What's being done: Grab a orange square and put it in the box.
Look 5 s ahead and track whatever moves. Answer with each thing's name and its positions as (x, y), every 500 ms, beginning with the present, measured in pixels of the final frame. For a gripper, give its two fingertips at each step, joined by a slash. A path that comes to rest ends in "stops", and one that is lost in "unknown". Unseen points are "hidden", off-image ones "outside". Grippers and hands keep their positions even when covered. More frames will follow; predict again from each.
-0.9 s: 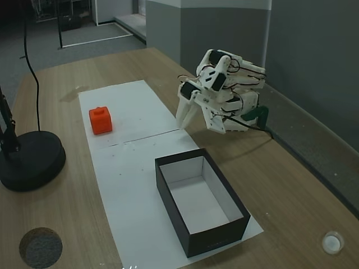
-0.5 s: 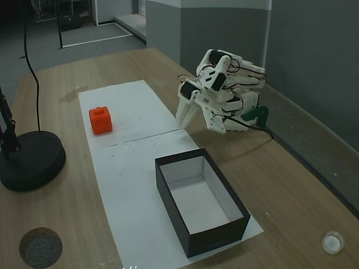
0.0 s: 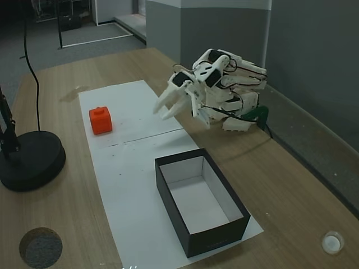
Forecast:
orange cube: (100, 120) (100, 120) (100, 120) (100, 120) (100, 120) (100, 120) (100, 120) (108, 118) (153, 24) (183, 80) (214, 136)
white robot gripper: (154, 113)/(163, 119) (133, 44)/(142, 74) (116, 64)/(137, 85) (98, 98)/(132, 100) (93, 108)/(123, 109) (87, 114)/(117, 116) (85, 119)/(113, 120) (98, 121)/(115, 119) (151, 13)/(168, 24) (186, 76)/(195, 78) (220, 139)/(222, 133)

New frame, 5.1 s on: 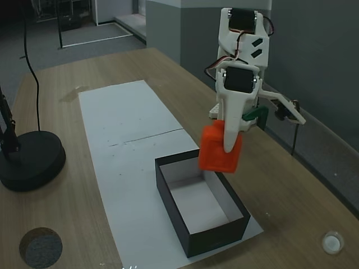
orange cube: (220, 147) (204, 161) (213, 166) (218, 168) (200, 166) (201, 169) (212, 207) (210, 217) stops
white robot gripper: (227, 152)/(227, 143) (209, 168)/(212, 157) (218, 174)/(219, 162) (223, 176)/(224, 163) (203, 174)/(206, 161) (204, 176)/(207, 164) (191, 162)/(198, 153) (146, 41)/(150, 44) outside (205, 6)/(204, 11) (192, 25)/(191, 29)

